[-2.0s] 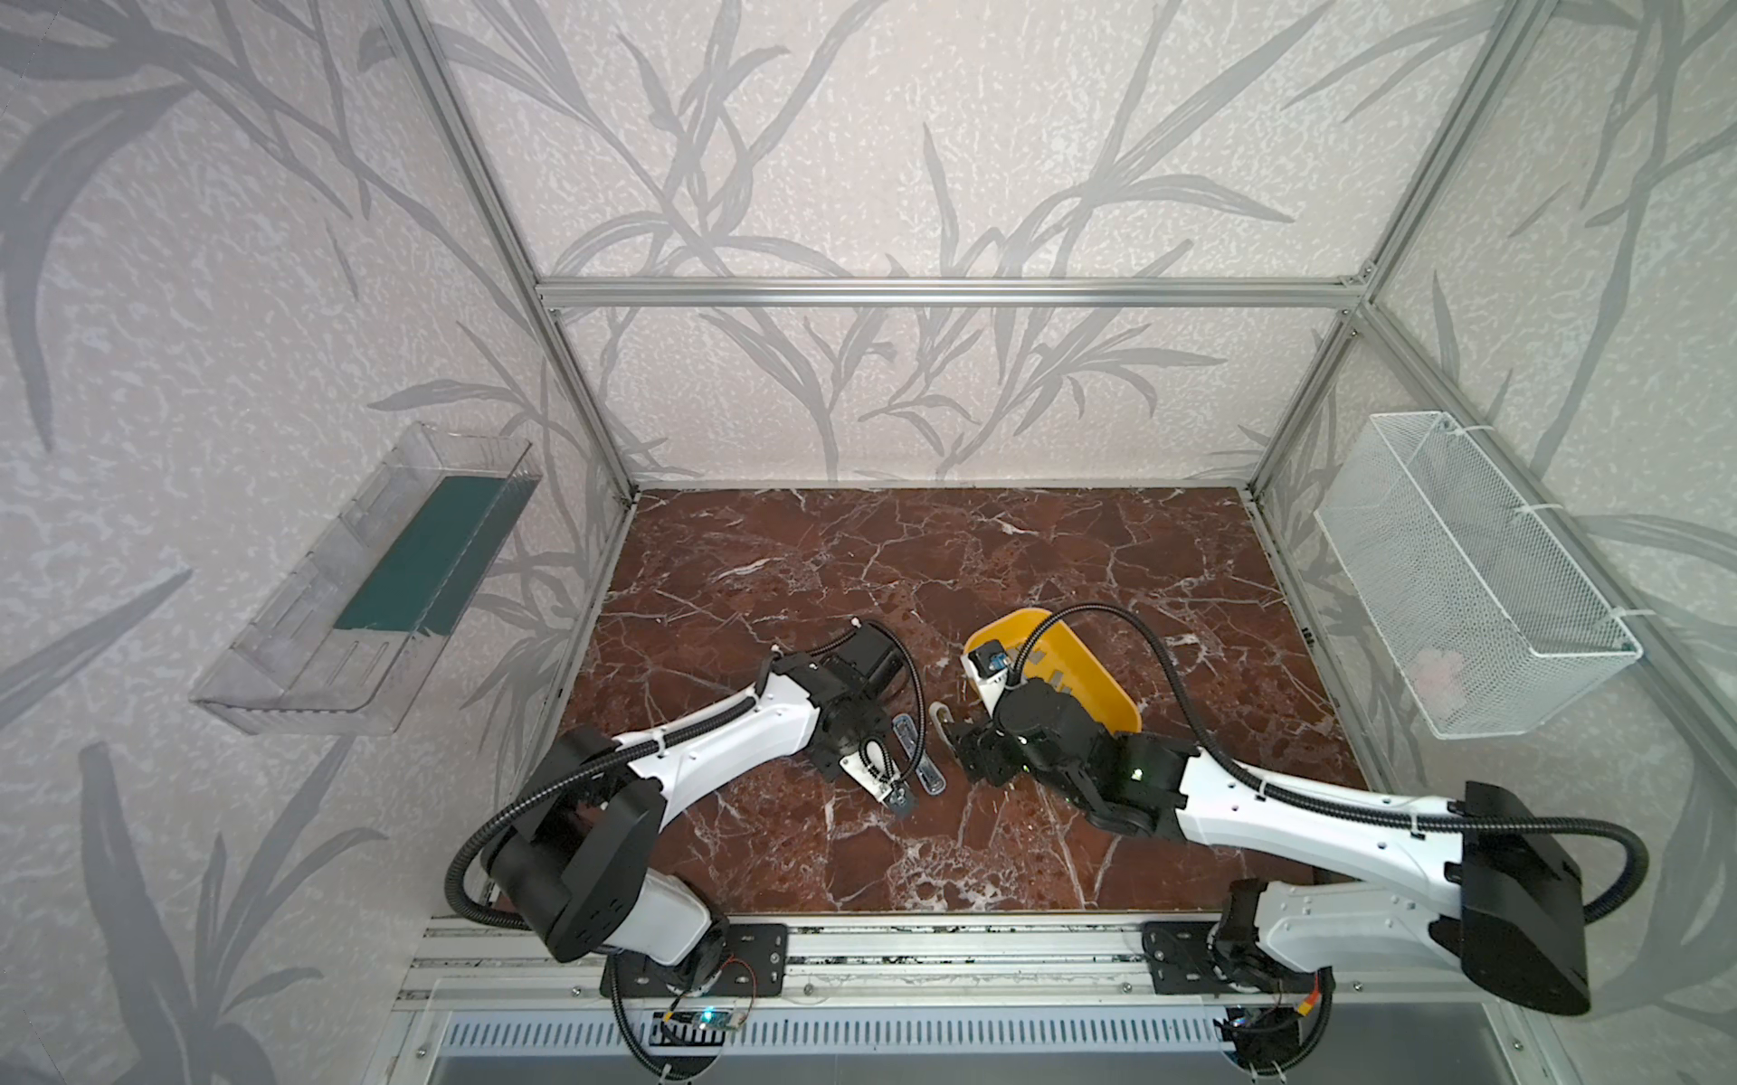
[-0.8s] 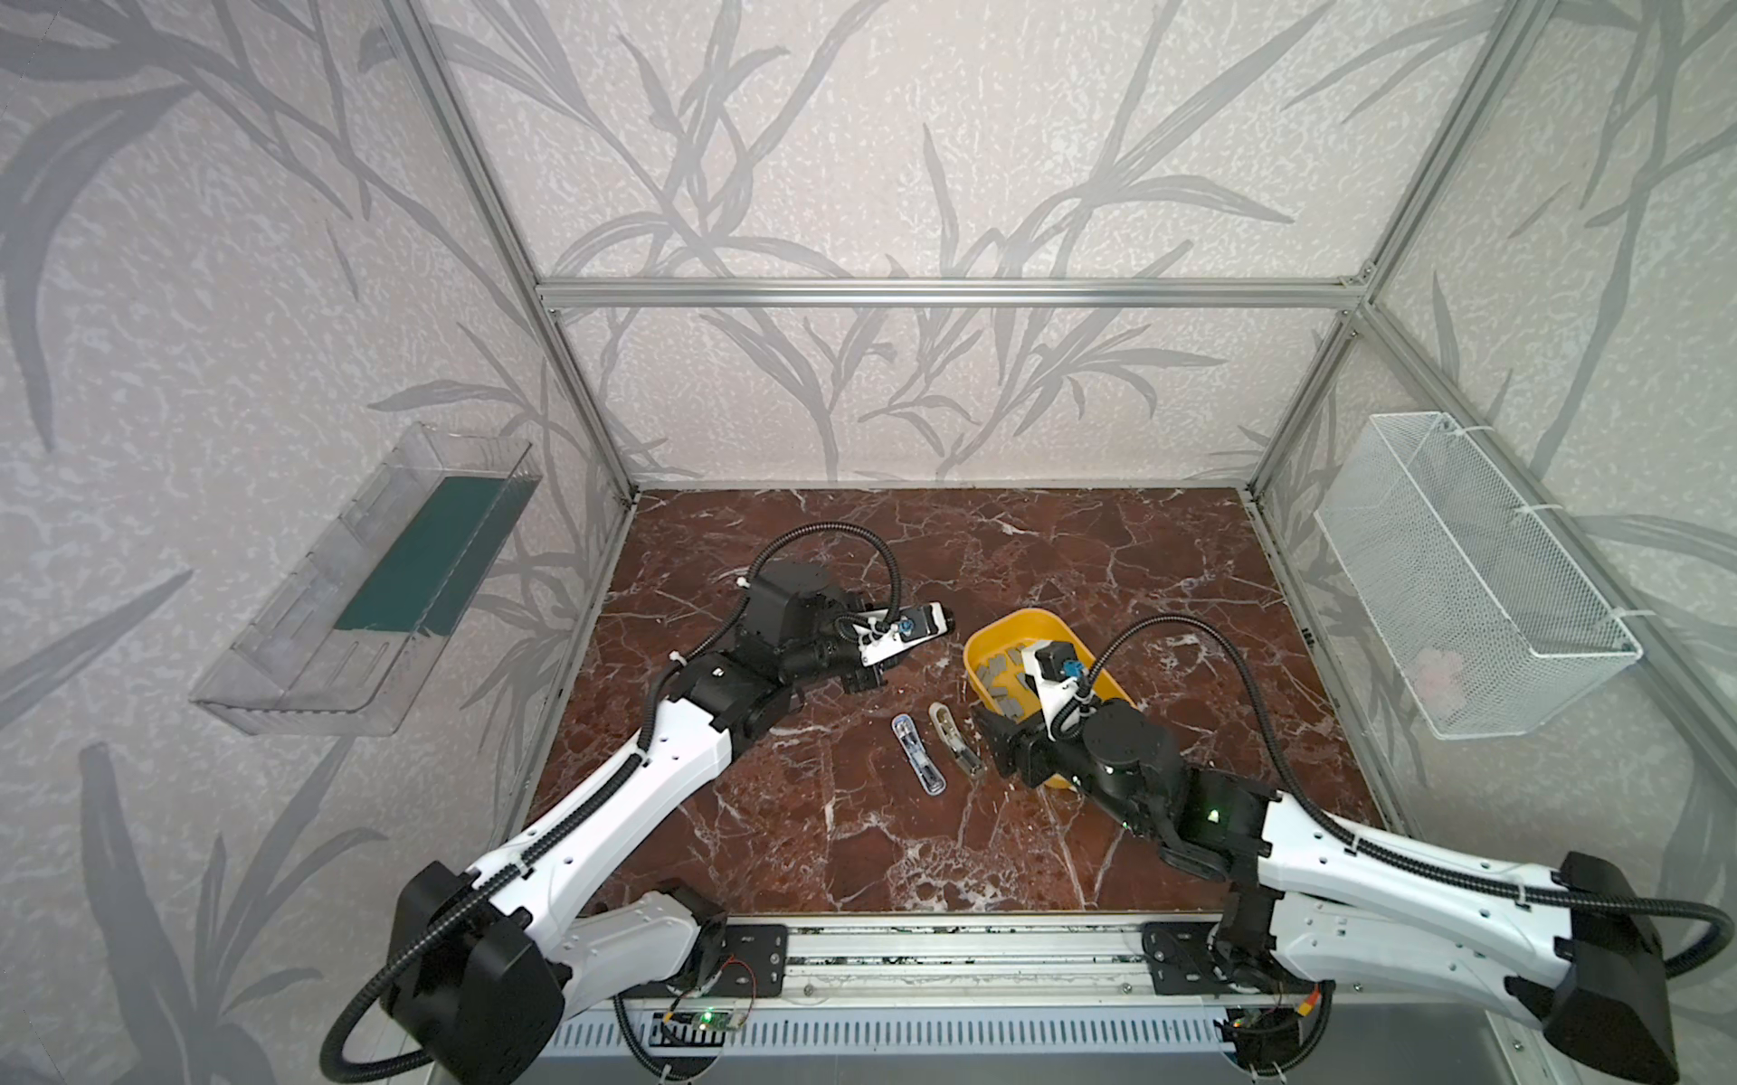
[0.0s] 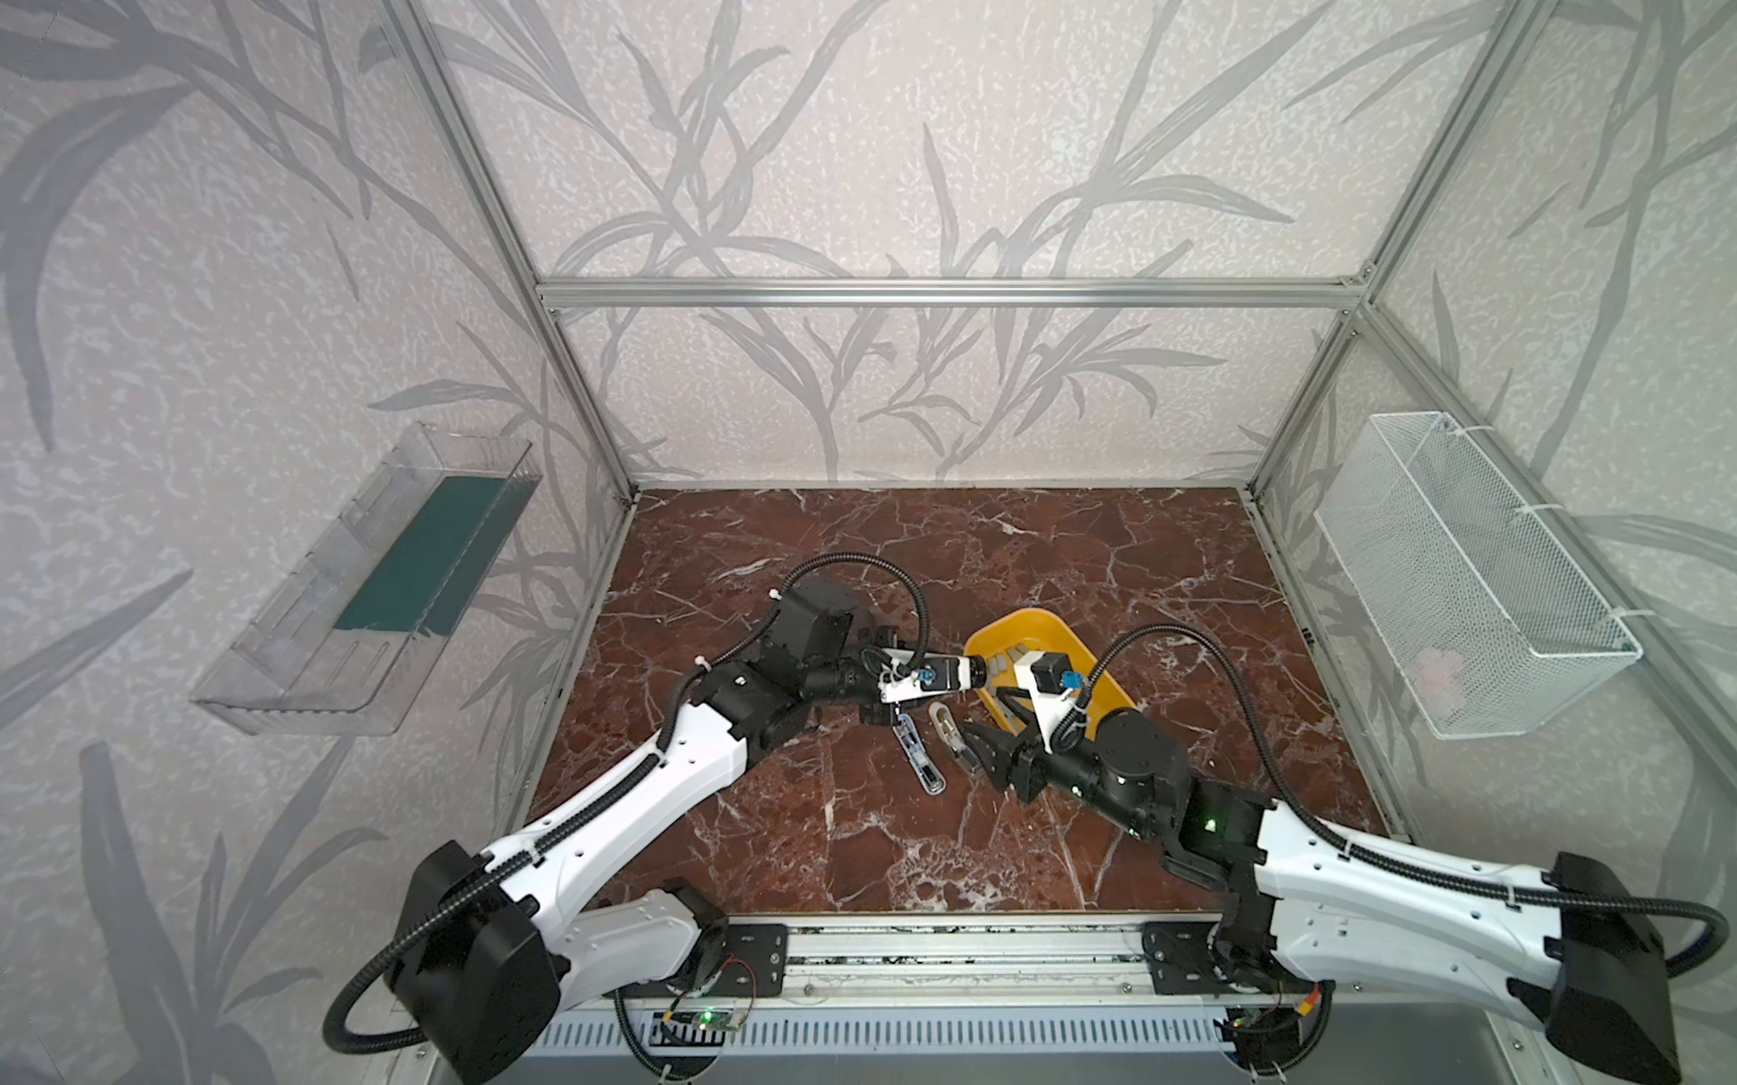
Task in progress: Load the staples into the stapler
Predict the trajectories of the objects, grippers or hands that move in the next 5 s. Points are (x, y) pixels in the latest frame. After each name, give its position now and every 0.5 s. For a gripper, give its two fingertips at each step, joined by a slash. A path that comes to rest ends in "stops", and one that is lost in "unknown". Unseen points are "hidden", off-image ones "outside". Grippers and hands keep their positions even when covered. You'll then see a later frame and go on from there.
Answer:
long black stapler: (928, 686) (947, 708) (961, 697) (941, 681) (935, 682) (931, 689) (955, 732) (955, 738) (936, 708) (917, 703) (904, 708)
robot's left gripper: (953, 662)/(954, 683) (965, 696)/(962, 717) (958, 692)/(956, 713) (933, 677)/(932, 699) (928, 677)/(927, 699) (933, 677)/(932, 699) (953, 715)/(948, 737) (960, 732)/(954, 754) (935, 696)/(932, 718) (916, 680)/(915, 703) (921, 685)/(918, 708)
robot's right gripper: (962, 719)/(998, 690) (982, 704)/(1004, 690) (983, 688)/(989, 685) (997, 674)/(1002, 672) (993, 681)/(1015, 673) (990, 699)/(1009, 681) (979, 725)/(992, 700) (955, 730)/(964, 711) (929, 717)/(938, 698) (919, 708)/(931, 685) (920, 729)/(930, 709)

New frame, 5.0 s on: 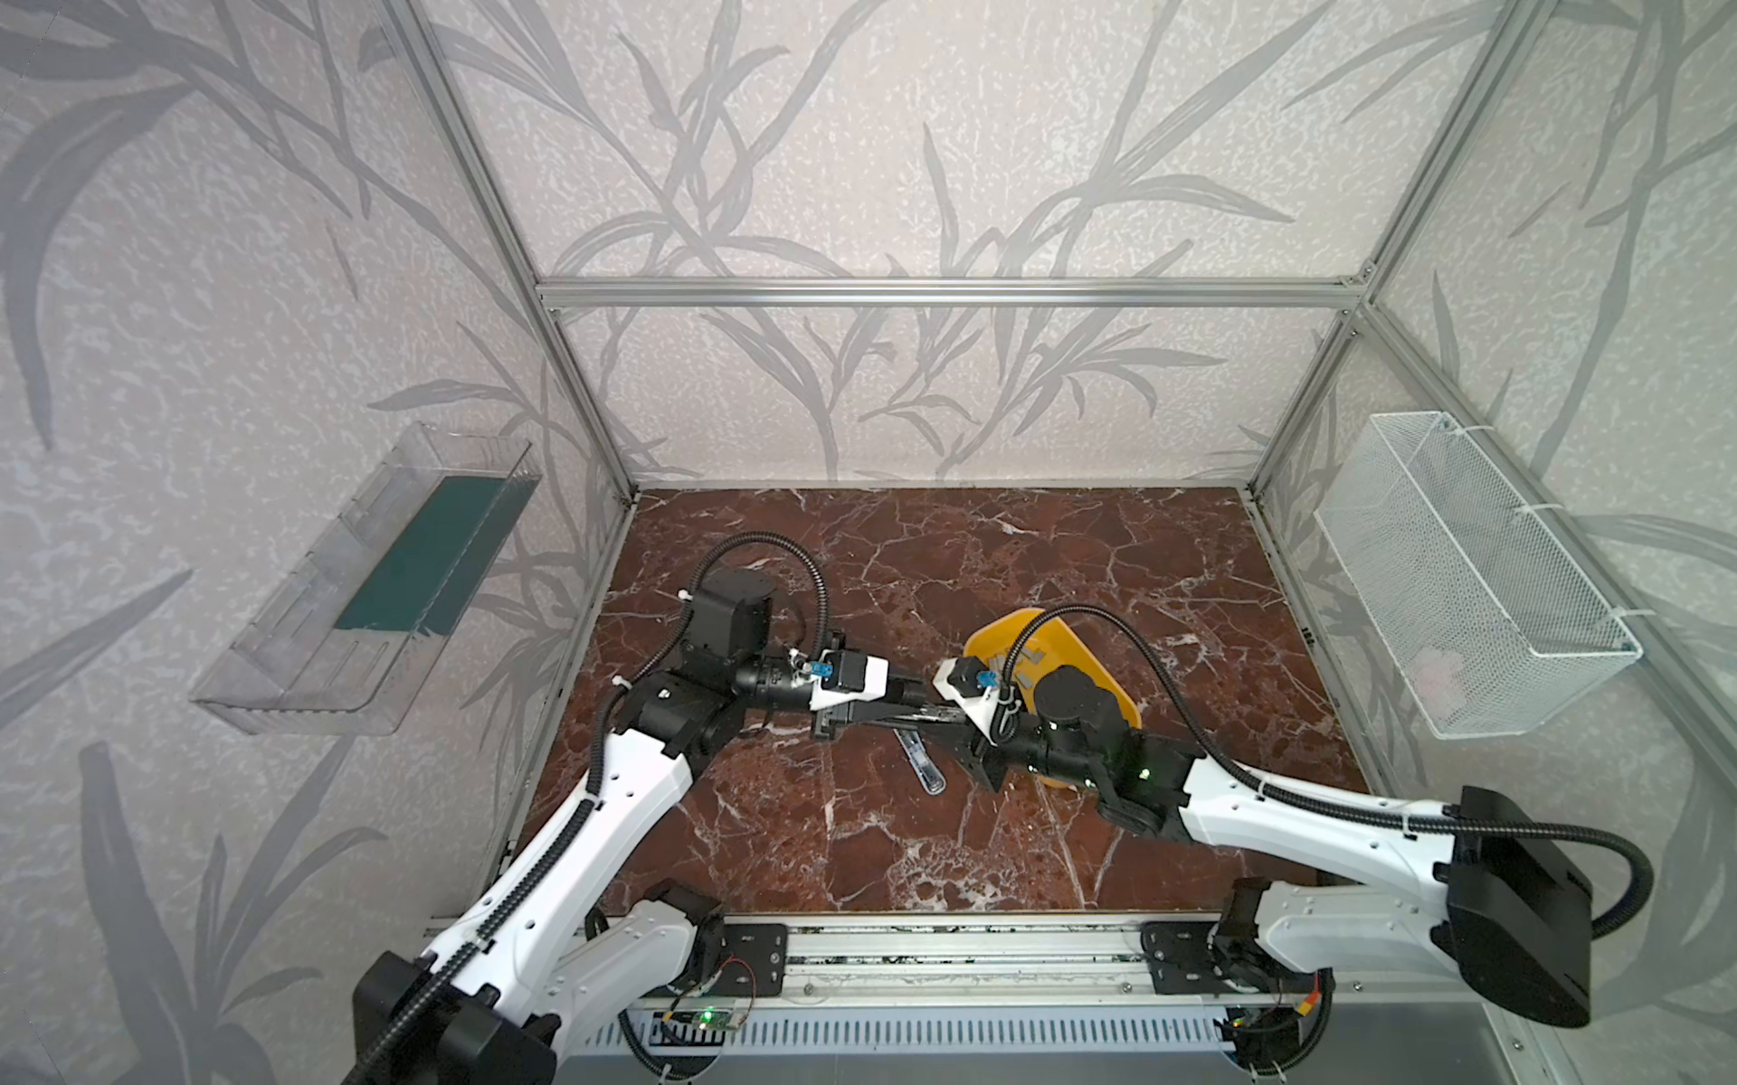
long black stapler: (904, 708) (893, 713) (886, 713) (896, 712) (909, 711) (921, 709) (942, 695) (944, 708) (890, 766) (844, 784) (829, 770)
robot's left gripper: (921, 685)/(918, 708) (920, 684)/(917, 708) (919, 681)/(916, 706) (891, 660)/(888, 684) (848, 625)/(847, 647) (823, 603)/(823, 603) (836, 567)/(844, 583) (904, 601)/(911, 622) (889, 588)/(898, 610) (858, 557)/(872, 577) (856, 556)/(870, 576)
robot's right gripper: (920, 729)/(930, 709) (915, 734)/(920, 721) (913, 734)/(918, 723) (932, 747)/(935, 736) (962, 749)/(966, 739) (981, 750)/(986, 740) (994, 737)/(1000, 728) (992, 743)/(999, 734) (968, 774)/(974, 764) (882, 811)/(890, 801) (859, 810)/(868, 802)

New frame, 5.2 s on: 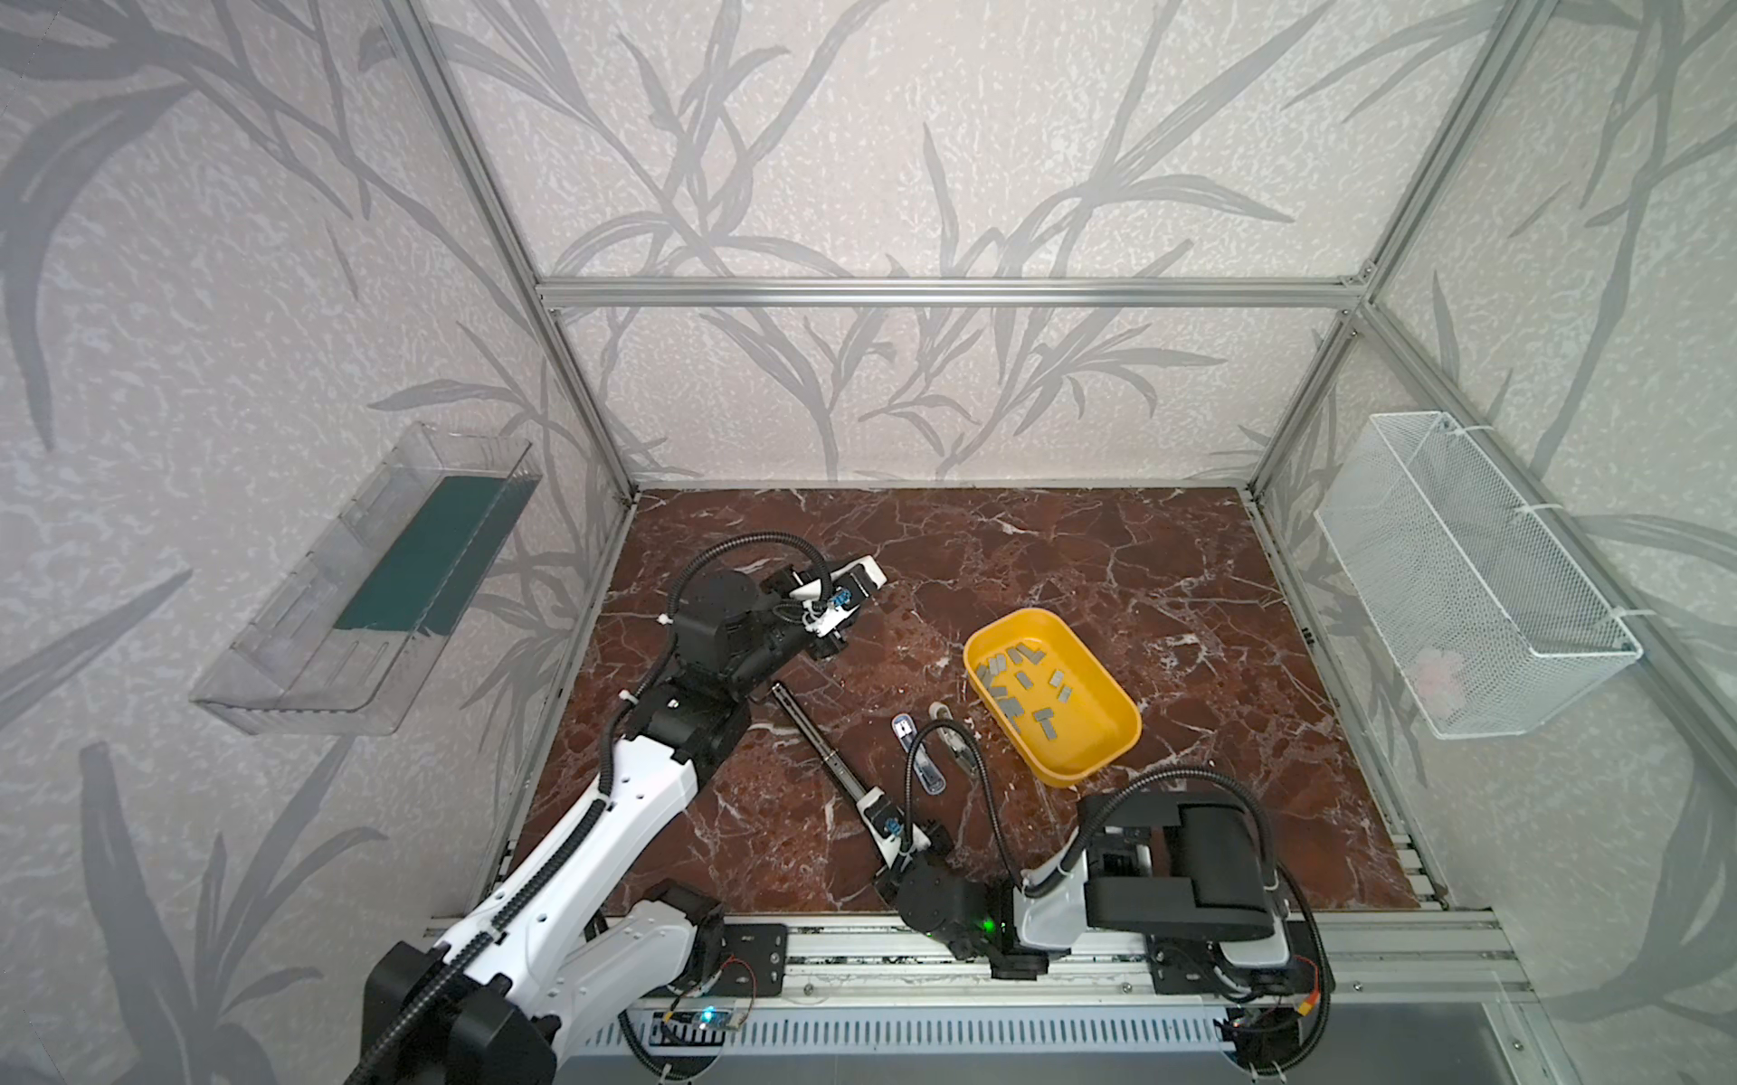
long black stapler: (830, 762) (834, 752) (848, 737) (858, 732) stops
yellow tray of staples: (1050, 694) (1050, 694) (1050, 694) (1050, 694) (1050, 694) (1050, 694) (1050, 694) (1049, 695) (1045, 703) (1045, 724) (1046, 734)
robot's left gripper: (857, 556)/(871, 577) (852, 554)/(866, 574) (850, 553)/(864, 573) (846, 551)/(861, 571) (805, 494)/(840, 514) (727, 628)/(785, 613) (674, 747)/(737, 714) (690, 727)/(751, 700) stops
robot's right gripper: (864, 812)/(873, 805) (860, 808)/(869, 802) (870, 785)/(879, 780) (867, 790)/(899, 772) (835, 797)/(892, 752) (1073, 676)/(1119, 667) (1063, 731)/(1088, 725) (1063, 740)/(1085, 735) (1052, 767)/(1070, 761) (1023, 790)/(1037, 784) (1004, 782)/(1019, 775)

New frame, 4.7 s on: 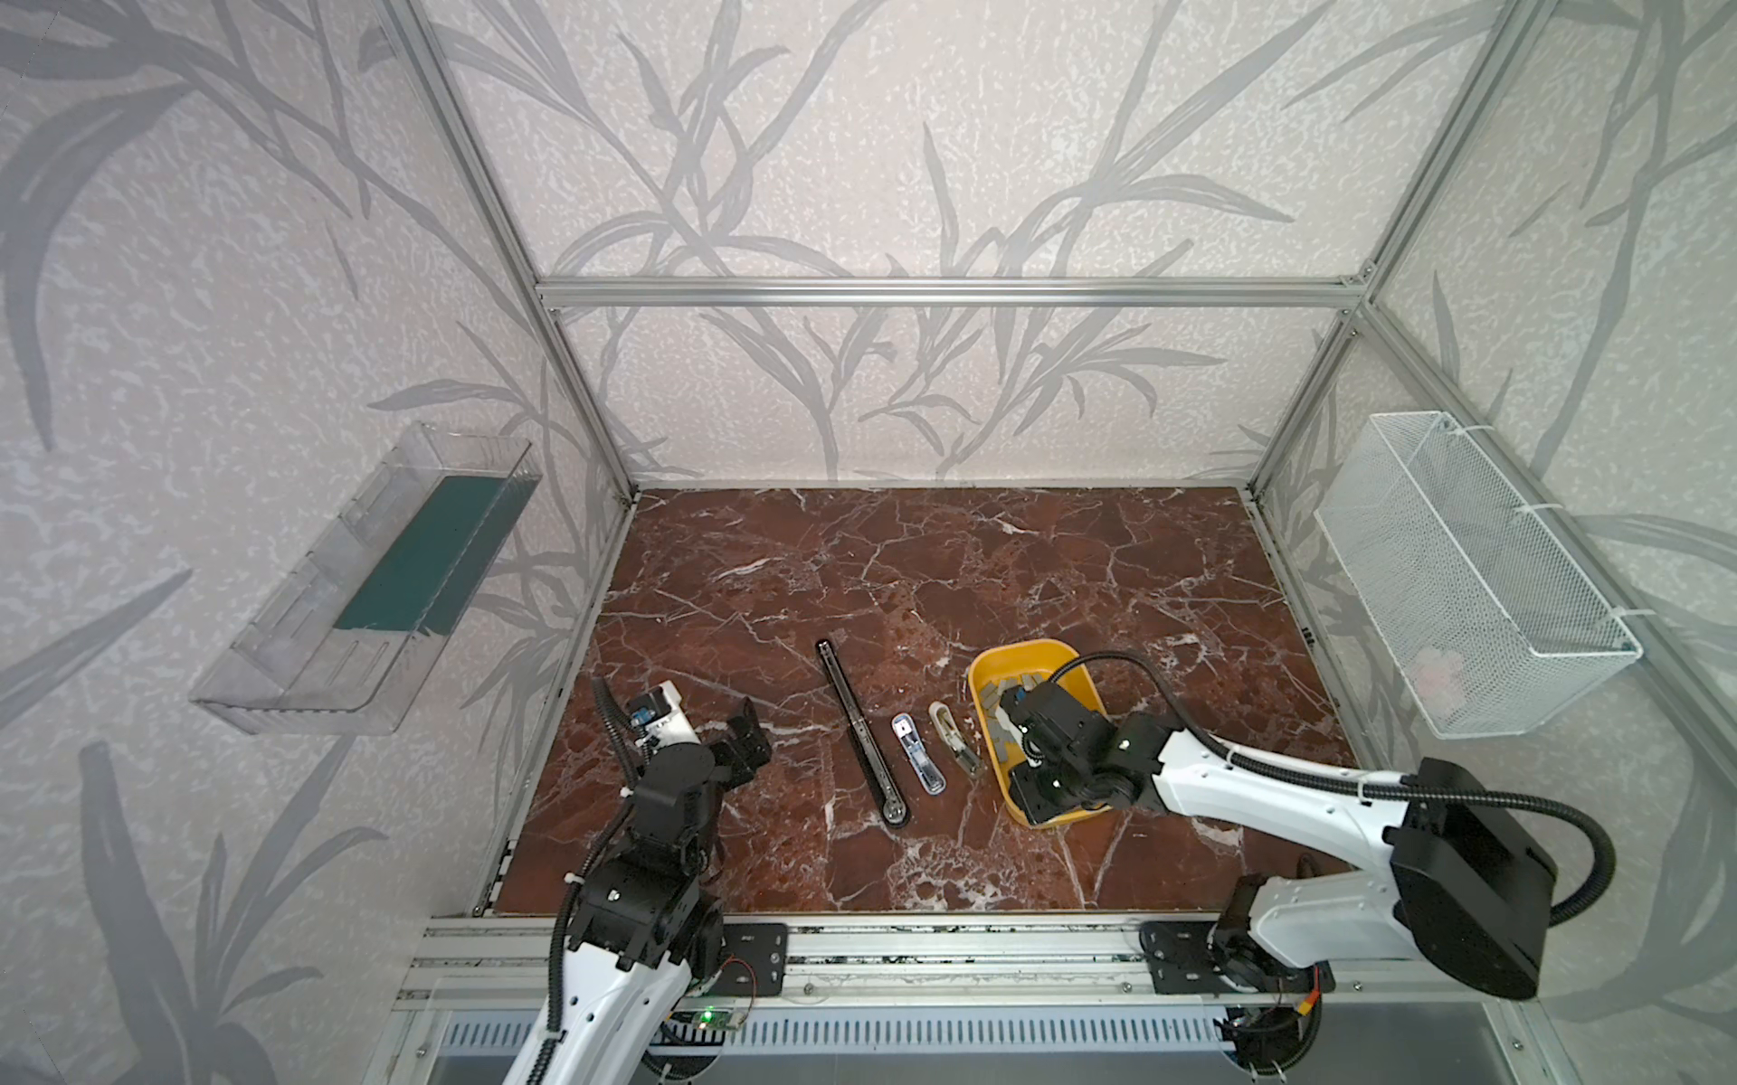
robot's left gripper: (690, 730)/(750, 703) (691, 730)/(751, 703) (694, 727)/(755, 701) (697, 727)/(756, 702) (697, 726)/(756, 701) (696, 726)/(756, 701) (696, 726)/(756, 701) (710, 725)/(770, 704) (722, 732)/(781, 706) (736, 756)/(792, 730) (743, 761)/(799, 735)
robot's right gripper: (1010, 797)/(1024, 791) (1001, 727)/(1018, 720) (1002, 690)/(1021, 684) (1012, 701)/(1031, 695) (1015, 708)/(1034, 703) (1016, 710)/(1030, 706) (1020, 708)/(1027, 706) (1029, 712)/(1036, 711) (1031, 685)/(1037, 683) (988, 711)/(995, 707) (964, 733)/(971, 729)

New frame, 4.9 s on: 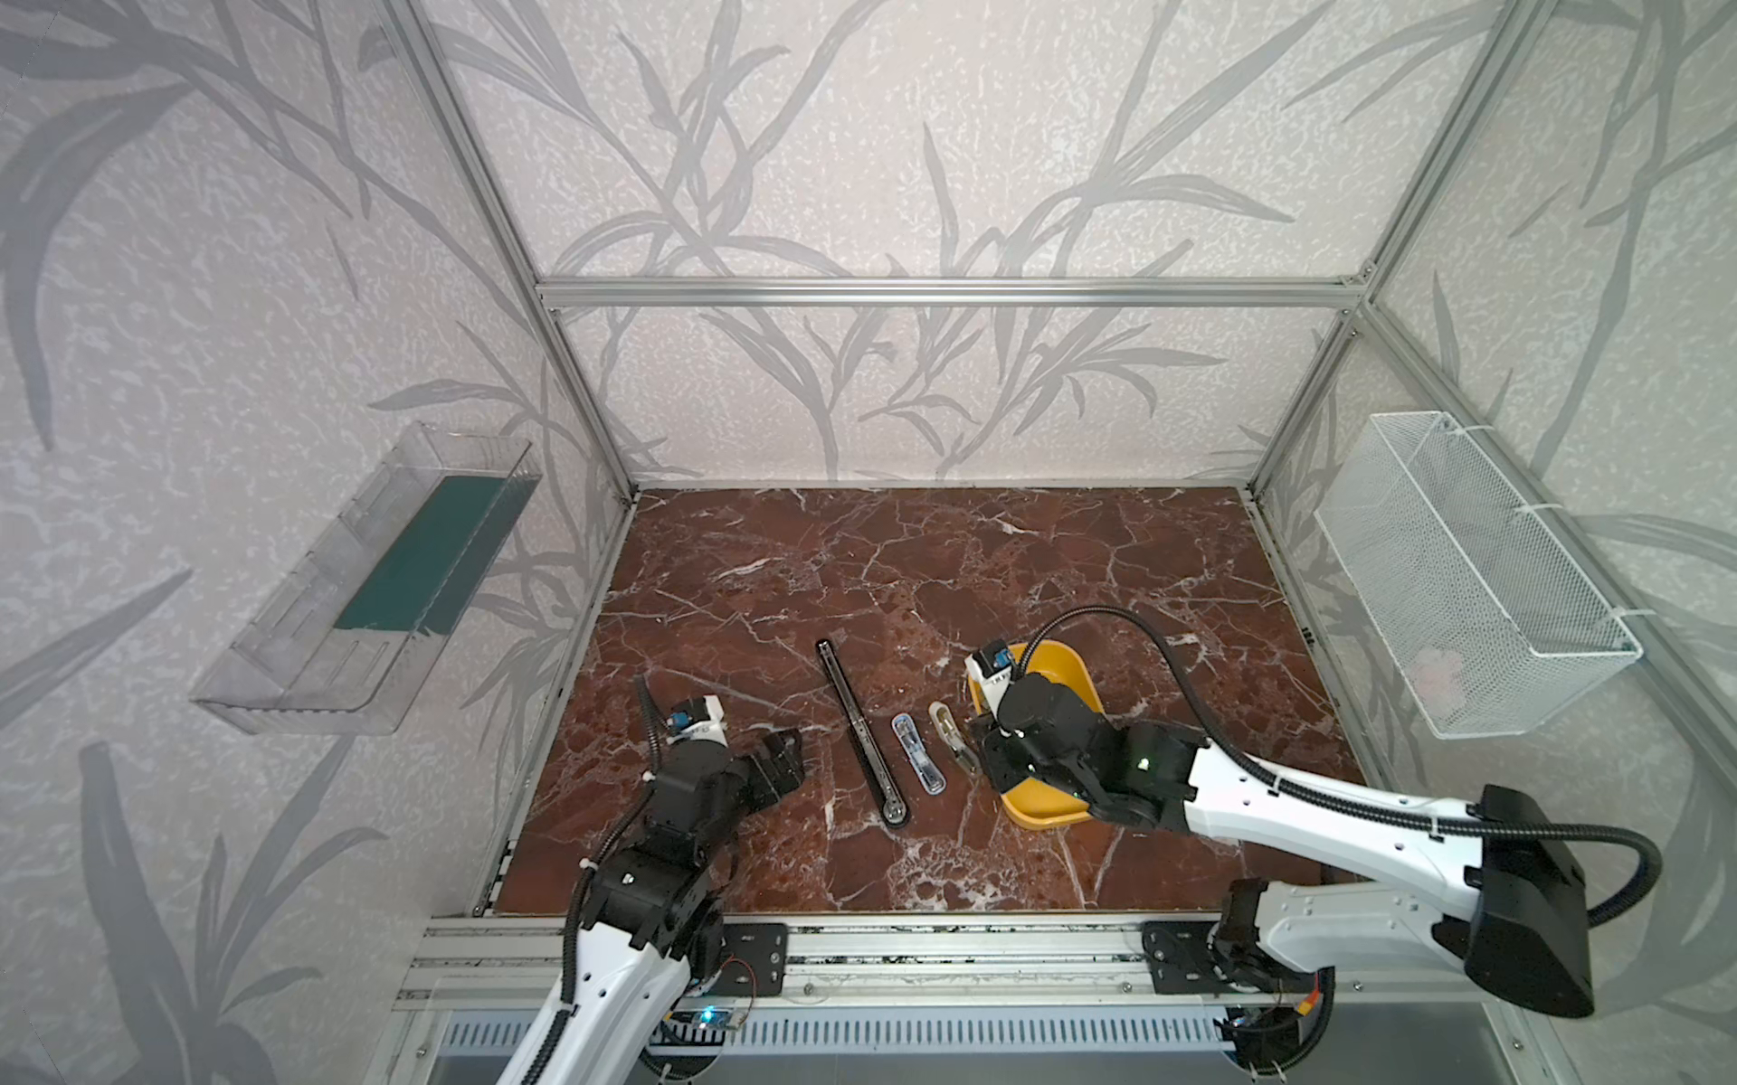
robot's right gripper: (972, 725)/(978, 721) (944, 749)/(951, 745) (938, 756)/(944, 752) (979, 751)/(984, 747) (979, 750)/(985, 746) (941, 728)/(947, 724) (958, 736)/(964, 732) (979, 736)/(984, 733) (956, 740)/(961, 737) stops

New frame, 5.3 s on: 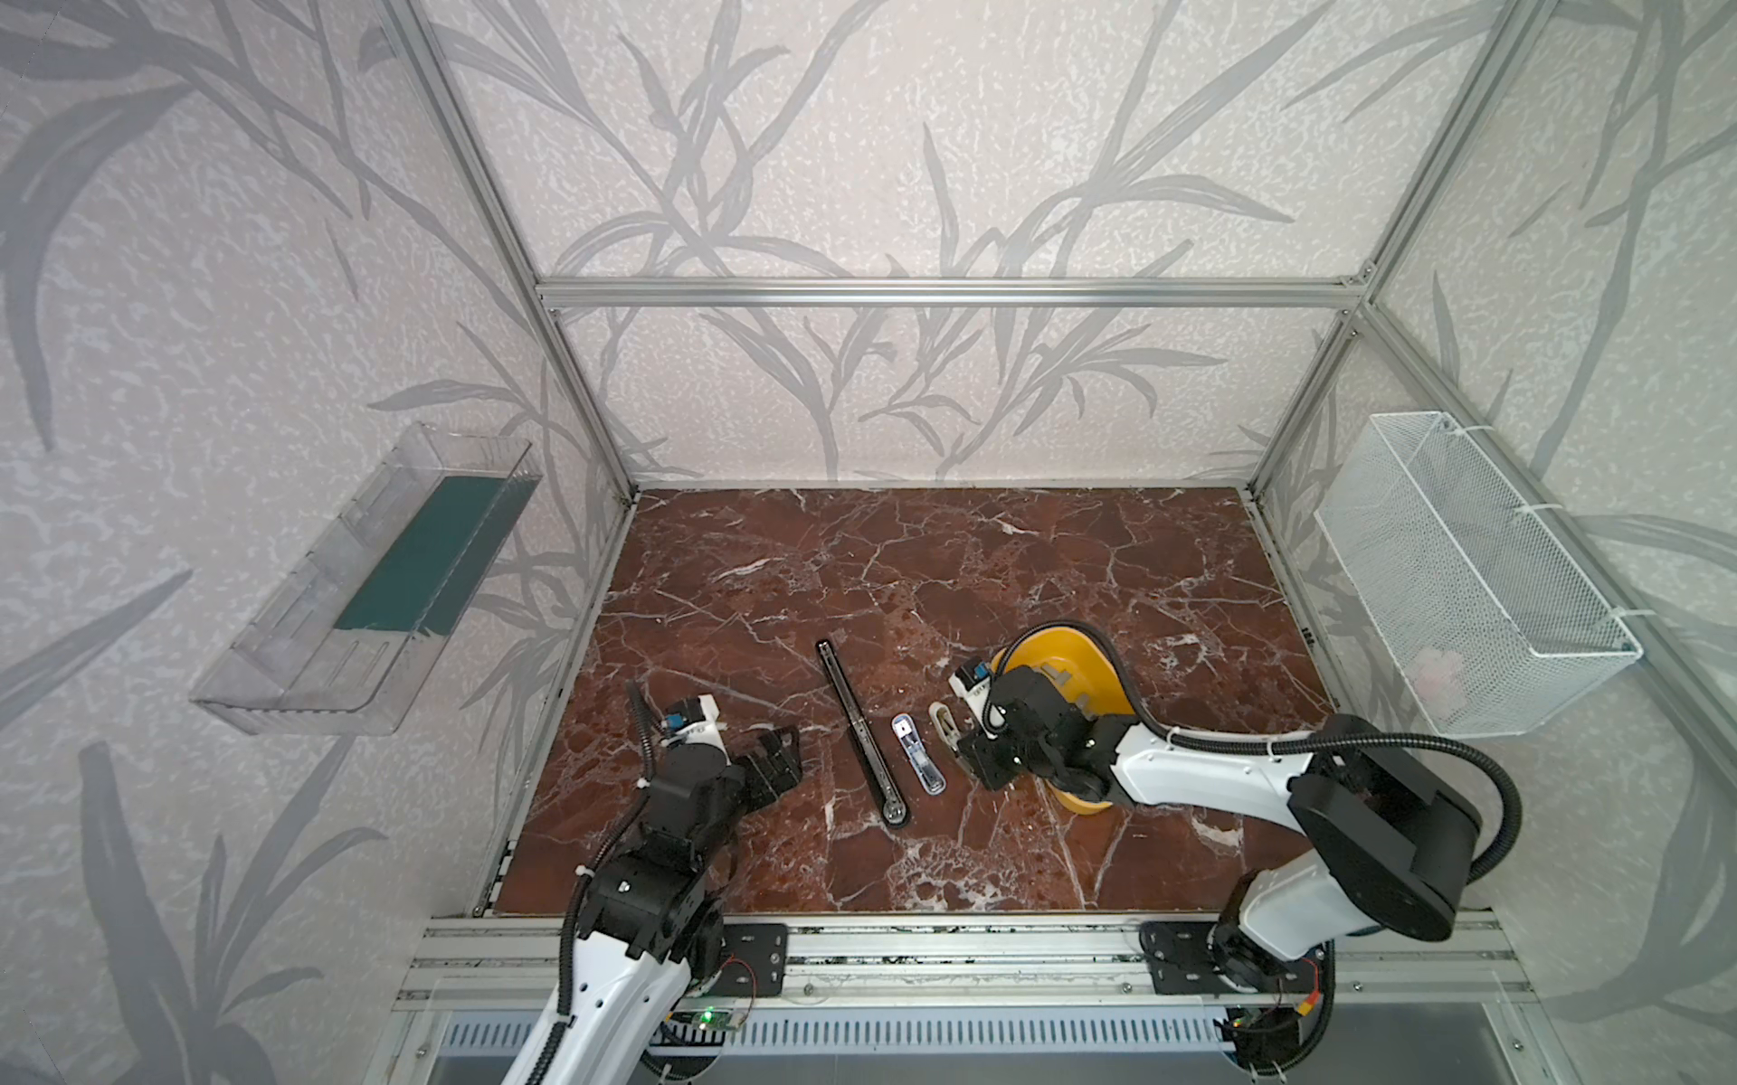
robot's left gripper: (742, 757)/(796, 731) (742, 757)/(796, 731) (742, 757)/(796, 731) (742, 757)/(796, 731) (742, 757)/(796, 731) (742, 757)/(796, 731) (742, 757)/(796, 731) (739, 758)/(793, 731) (748, 717)/(805, 691) (724, 714)/(785, 696) (738, 727)/(797, 710)
robot's right gripper: (959, 745)/(964, 742) (958, 747)/(964, 744) (961, 750)/(966, 746) (961, 751)/(966, 747) (961, 758)/(966, 754) (961, 760)/(966, 756) (959, 769)/(974, 757) (958, 727)/(976, 713) (1039, 682)/(1058, 673) (1056, 675)/(1075, 672) (1067, 688)/(1084, 686)

